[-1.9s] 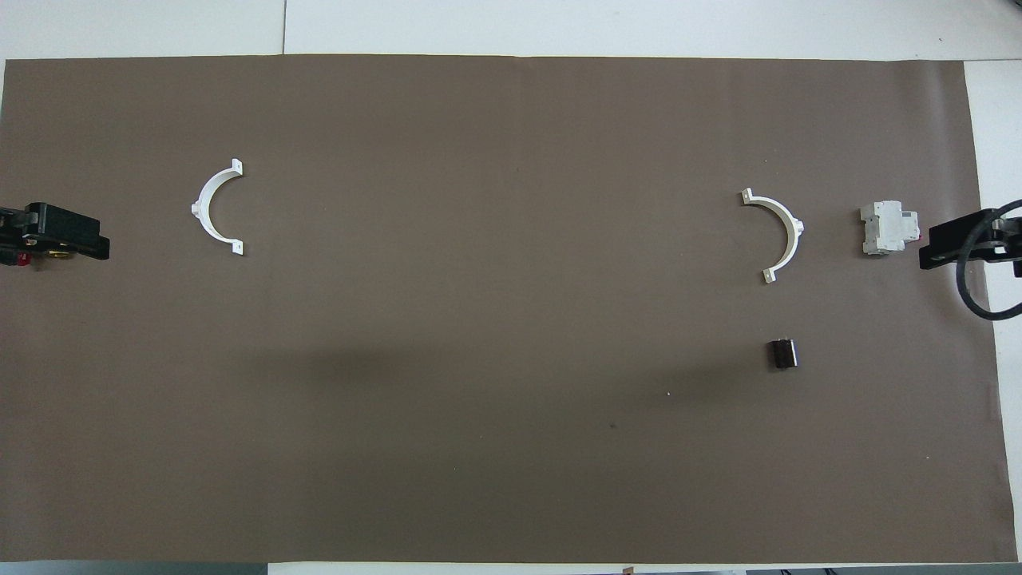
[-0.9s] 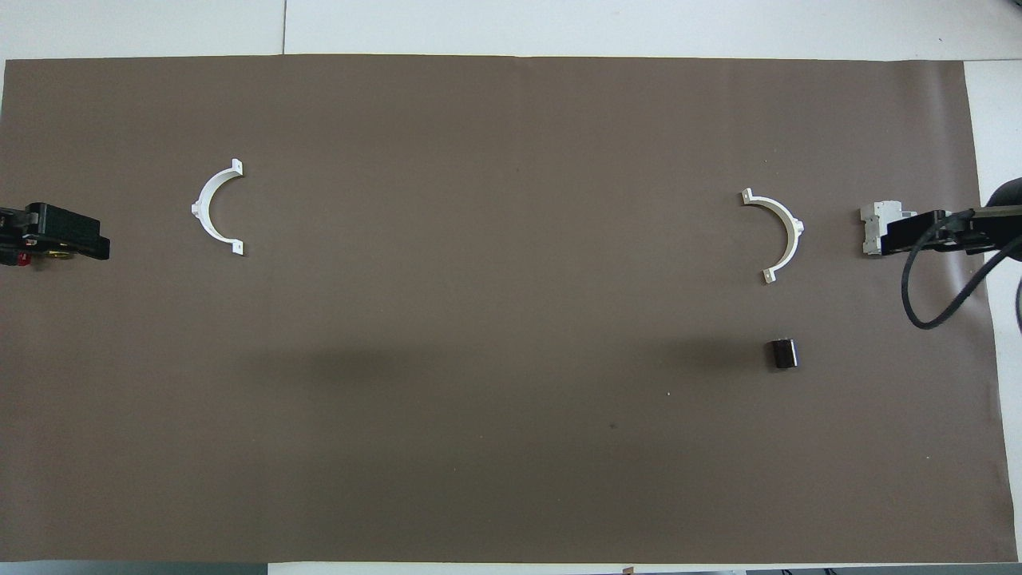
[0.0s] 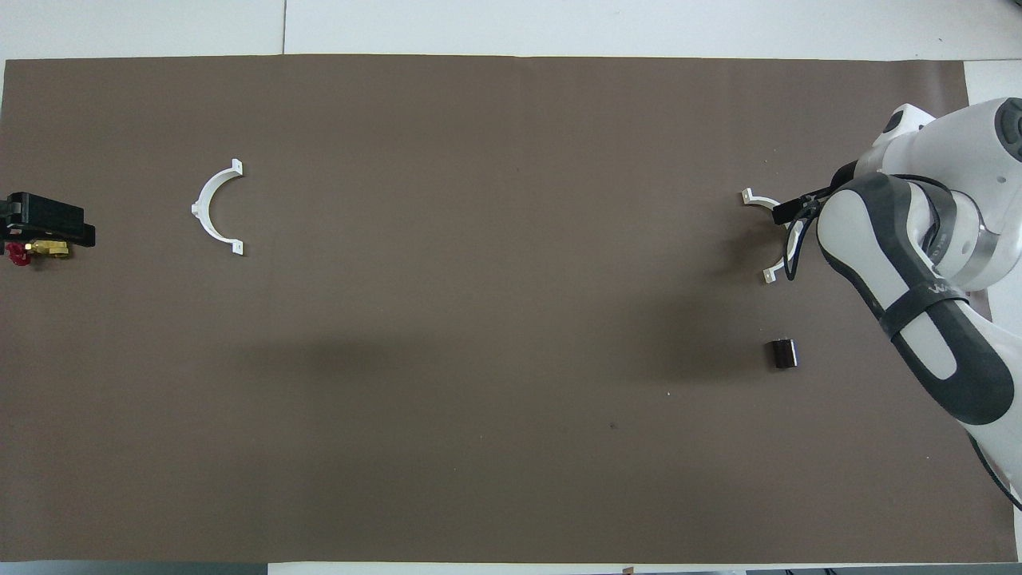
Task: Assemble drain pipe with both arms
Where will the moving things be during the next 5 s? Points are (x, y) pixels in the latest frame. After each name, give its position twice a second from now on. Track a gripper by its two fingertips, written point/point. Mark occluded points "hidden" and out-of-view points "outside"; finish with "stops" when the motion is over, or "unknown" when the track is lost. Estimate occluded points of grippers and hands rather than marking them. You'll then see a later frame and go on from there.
white half-ring pipe clamp: (217, 206) (217, 206) (217, 206) (217, 206) (217, 206) (217, 206) (218, 206) (200, 194) (224, 181) (316, 196) (397, 216)
white half-ring pipe clamp: (774, 235) (774, 235) (773, 233) (768, 230) (625, 226) (537, 233) (525, 245) (524, 253) stops
robot's left gripper: (88, 232)/(4, 241) (166, 219)/(95, 225) (205, 195)/(143, 198) (204, 196)/(147, 195) (216, 195)/(162, 193) (217, 203)/(170, 201) (205, 204)/(193, 204) (185, 188)/(172, 188) (195, 177)/(181, 176) (306, 196)/(292, 195) (387, 221)/(374, 220)
robot's right gripper: (824, 202)/(775, 217) (808, 220)/(771, 233) (797, 223)/(777, 230) (789, 214)/(778, 217) (629, 210)/(616, 210) (545, 228)/(533, 227) (546, 241)/(534, 242) (550, 246)/(537, 248) (603, 214)/(545, 219) (832, 217)/(756, 201) (935, 250)/(854, 235)

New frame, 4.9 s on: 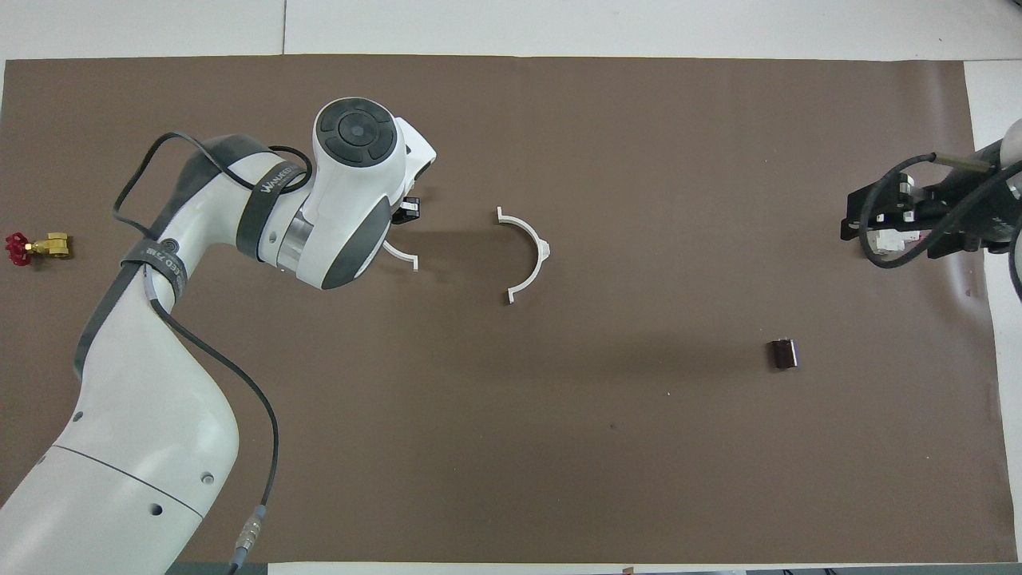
white half-ring pipe clamp: (390, 216) (434, 219) (458, 236) (471, 251) (474, 255) (476, 256) (480, 255) stops
robot's left gripper: (376, 219)/(363, 219) (427, 222)/(415, 222) (446, 236)/(434, 236) (460, 248)/(448, 248) (463, 252)/(451, 252) (466, 254)/(454, 254) (467, 255)/(455, 255) (467, 255)/(455, 255) (469, 252)/(457, 253) stops
robot's right gripper: (929, 246)/(848, 229) (957, 267)/(873, 255) (953, 269)/(868, 261) (959, 266)/(874, 258) (995, 258)/(908, 253) (1012, 258)/(925, 253) stops

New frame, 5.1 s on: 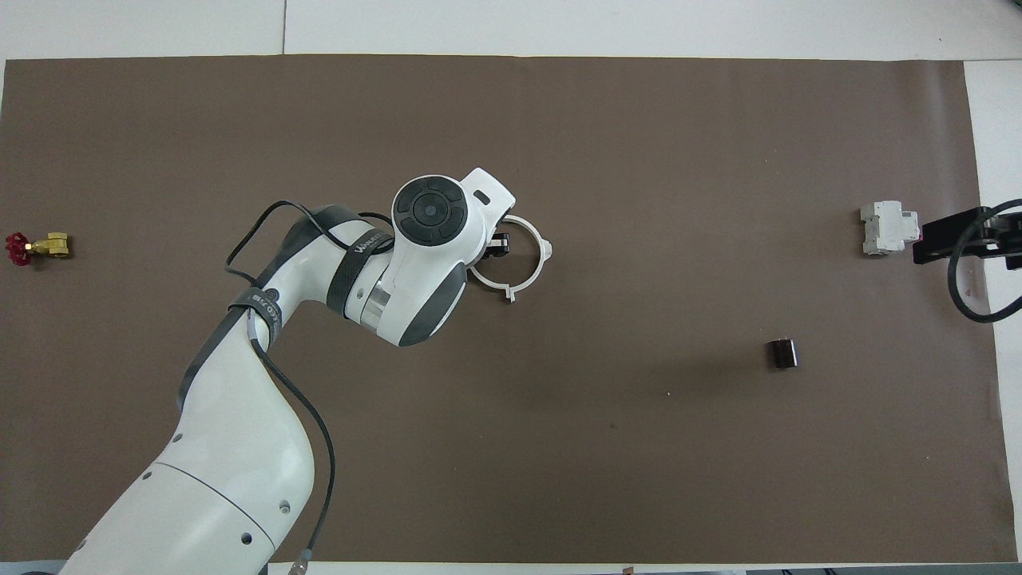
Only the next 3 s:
robot's left gripper: (480, 250)/(449, 252) (446, 232)/(387, 241) (298, 220)/(232, 236) (132, 238)/(53, 252) (47, 233)/outside (61, 241)/outside (63, 243)/outside

